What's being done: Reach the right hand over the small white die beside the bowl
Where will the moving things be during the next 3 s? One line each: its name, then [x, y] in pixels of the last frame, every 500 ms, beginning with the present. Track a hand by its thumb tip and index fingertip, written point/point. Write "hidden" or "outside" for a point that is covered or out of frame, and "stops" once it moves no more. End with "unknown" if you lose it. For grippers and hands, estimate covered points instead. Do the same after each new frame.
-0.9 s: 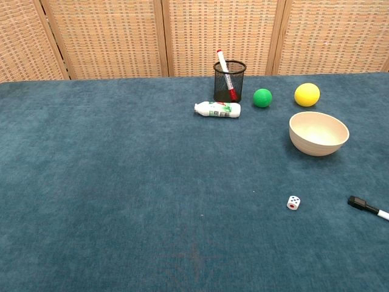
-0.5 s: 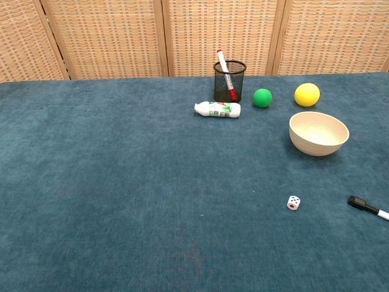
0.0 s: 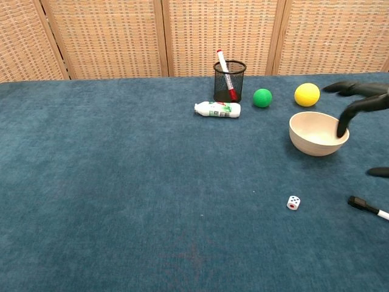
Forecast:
small white die: [294, 203] [294, 203] [294, 203] [294, 203] [290, 200] [265, 132] [258, 140]
silver and black robot hand: [368, 172]/[339, 136] [313, 198]/[287, 174] [299, 211]/[275, 193] [298, 209]/[284, 198] [295, 205]/[284, 196] [271, 136]/[261, 127] [273, 93]/[237, 46]

